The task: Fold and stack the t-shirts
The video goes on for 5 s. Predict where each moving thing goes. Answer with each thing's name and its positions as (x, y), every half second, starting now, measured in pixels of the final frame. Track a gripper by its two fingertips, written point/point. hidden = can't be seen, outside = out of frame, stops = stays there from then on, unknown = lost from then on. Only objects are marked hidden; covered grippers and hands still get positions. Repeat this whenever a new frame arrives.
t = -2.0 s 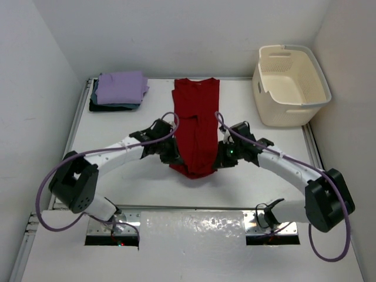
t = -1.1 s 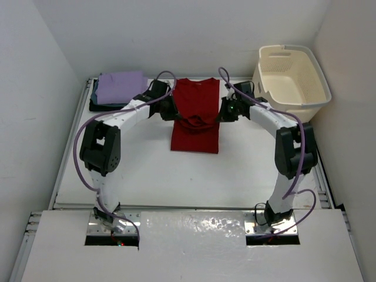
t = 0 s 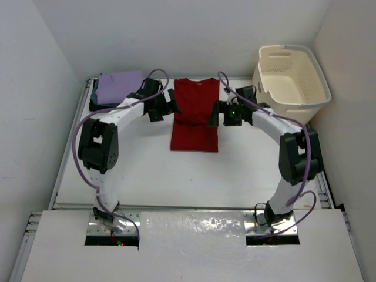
red t-shirt: (196, 116) (195, 115) (194, 110) (194, 110) (194, 110) (194, 110) (196, 124) (199, 139) (199, 134) (198, 131) (198, 129)
robot's left gripper: (164, 119)/(181, 112) (155, 139)/(173, 131) (153, 138)/(171, 131) (162, 142)/(175, 137) (171, 141)/(174, 140) (173, 141)/(174, 140) (172, 159)/(173, 159) (171, 154)/(172, 154) (175, 120)/(176, 120) (180, 108)/(181, 108) (181, 111)/(182, 110)
robot's right gripper: (208, 125)/(224, 125) (183, 129)/(197, 128) (188, 102)/(202, 102) (205, 132)/(222, 133) (205, 140)/(218, 143) (209, 144)/(210, 145) (216, 158)/(216, 158) (224, 162)/(225, 162) (225, 133)/(226, 133) (227, 120)/(227, 120) (223, 116)/(224, 116)

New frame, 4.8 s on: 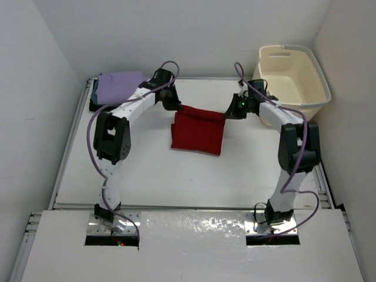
red t-shirt: (198, 130) (198, 129) (198, 129) (200, 126) (200, 125) (200, 125) (200, 125) (200, 124) (189, 119) (160, 101) (146, 87)
robot's left gripper: (180, 109)/(181, 109) (173, 109)/(187, 104) (179, 104)/(196, 98) (186, 107)/(201, 101) (177, 101)/(194, 96) (166, 123)/(184, 118) (173, 124)/(187, 120) (187, 123)/(189, 123) (177, 109)/(178, 110) (154, 85)/(156, 86) (139, 70)/(141, 71)
robot's right gripper: (224, 117)/(225, 117) (216, 107)/(231, 112) (207, 110)/(221, 114) (203, 105)/(215, 110) (209, 99)/(223, 101) (224, 130)/(241, 130) (230, 130)/(249, 129) (233, 131)/(253, 130) (236, 133)/(257, 131) (238, 133)/(258, 131) (240, 133)/(260, 132)

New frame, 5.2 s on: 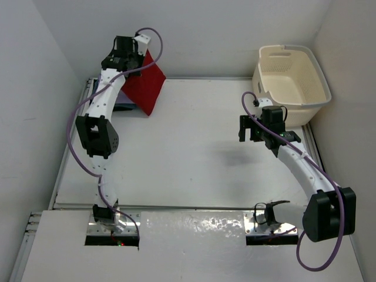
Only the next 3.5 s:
red t-shirt: (143, 83) (134, 80) (125, 77) (121, 78) (118, 80) stops
robot's left gripper: (136, 68)/(139, 69) (127, 58)/(129, 59) (114, 61)/(116, 61) (109, 70)/(111, 70) (98, 73)/(100, 73) (86, 77)/(104, 75) (79, 71)/(98, 60) (112, 119)/(131, 109)
robot's right gripper: (240, 133)/(261, 132) (240, 135)/(261, 133) (240, 138)/(260, 136) (237, 136)/(258, 135) (237, 138)/(258, 137) (237, 138)/(257, 136) (243, 128)/(265, 127) (247, 136)/(269, 137)

